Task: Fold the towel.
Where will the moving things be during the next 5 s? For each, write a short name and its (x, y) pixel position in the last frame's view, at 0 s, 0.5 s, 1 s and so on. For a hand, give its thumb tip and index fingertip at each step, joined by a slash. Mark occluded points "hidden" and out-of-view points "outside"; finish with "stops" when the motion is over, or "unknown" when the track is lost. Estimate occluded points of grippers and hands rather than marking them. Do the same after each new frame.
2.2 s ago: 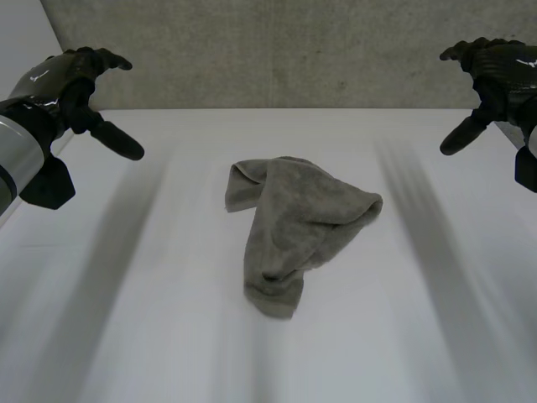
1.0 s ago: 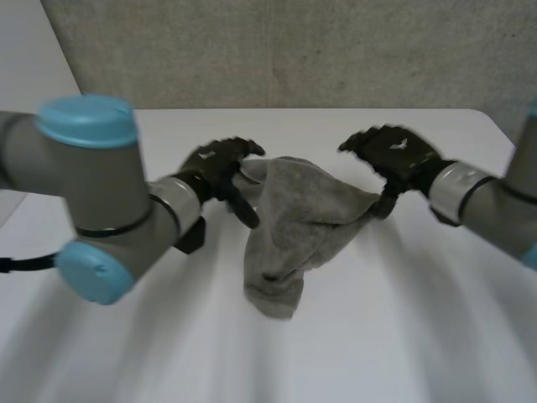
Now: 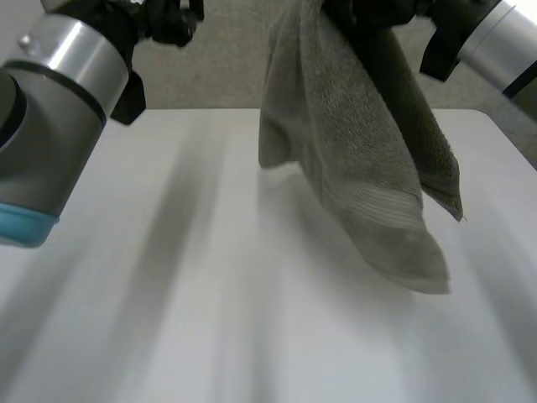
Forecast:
grey towel: (357, 128) (324, 180) (312, 219) (302, 244) (286, 256) (285, 264) (281, 267) (279, 265) (281, 226) (283, 148) (286, 190)
left robot hand: (186, 35)/(201, 18) (208, 173)/(214, 129) (224, 233)/(232, 197) (214, 229)/(228, 217) (190, 230)/(199, 221) (186, 240)/(195, 233) (175, 236)/(184, 229) (157, 226)/(166, 219) (134, 176)/(143, 169) (123, 126)/(134, 117) (141, 206)/(153, 196)
right robot hand: (336, 17)/(323, 0) (322, 86)/(304, 68) (325, 166)/(296, 131) (347, 241)/(303, 187) (351, 241)/(301, 192) (336, 244)/(294, 196) (346, 253)/(312, 216) (368, 239)/(343, 218) (389, 162)/(369, 149) (397, 115)/(379, 97) (402, 235)/(371, 201)

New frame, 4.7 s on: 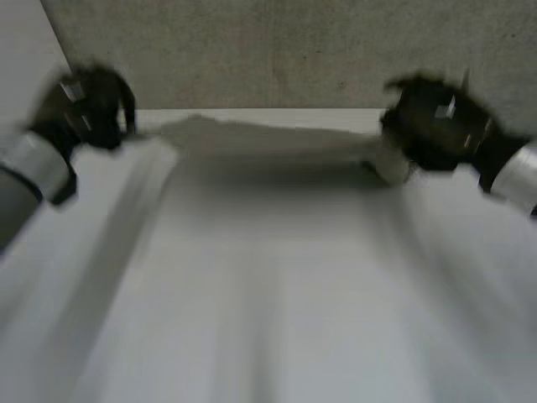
grey towel: (281, 145) (289, 220) (289, 220) (288, 220) (287, 218) (292, 200) (300, 215) (305, 238) (308, 237) stops
left robot hand: (118, 141)/(131, 133) (157, 249)/(167, 238) (143, 240)/(151, 230) (128, 231)/(136, 222) (115, 222)/(122, 215) (88, 187)/(96, 179) (79, 175)/(88, 166) (114, 198)/(122, 191) (140, 205)/(148, 193) (155, 203)/(159, 167) (158, 209)/(164, 139)
right robot hand: (403, 153)/(385, 134) (402, 290)/(361, 245) (404, 283)/(373, 246) (405, 275)/(385, 248) (411, 257)/(400, 242) (468, 190)/(459, 181) (504, 165)/(494, 156) (456, 186)/(442, 176) (427, 188)/(413, 174) (426, 194)/(406, 167) (451, 206)/(414, 148)

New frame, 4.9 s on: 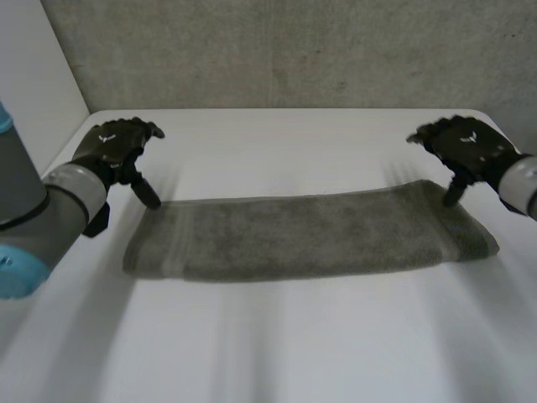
grey towel: (308, 234) (307, 234) (306, 234) (290, 237) (271, 241) (268, 242) (270, 243) (272, 243) (323, 242) (318, 248) (297, 256)
left robot hand: (157, 206)/(163, 136) (163, 224)/(171, 153) (168, 242)/(179, 170) (152, 238)/(160, 165) (129, 229)/(134, 153) (150, 242)/(154, 168) (181, 261)/(185, 190) (213, 281)/(217, 211) (214, 274)/(222, 202) (213, 259)/(221, 185) (214, 244)/(220, 168)
right robot hand: (447, 202)/(409, 140) (464, 220)/(436, 180) (481, 238)/(463, 220) (366, 241)/(349, 230) (218, 241)/(199, 231) (234, 250)/(216, 239) (291, 262)/(275, 247) (348, 274)/(333, 256) (412, 239)/(396, 221) (386, 243)/(358, 198) (336, 259)/(295, 181)

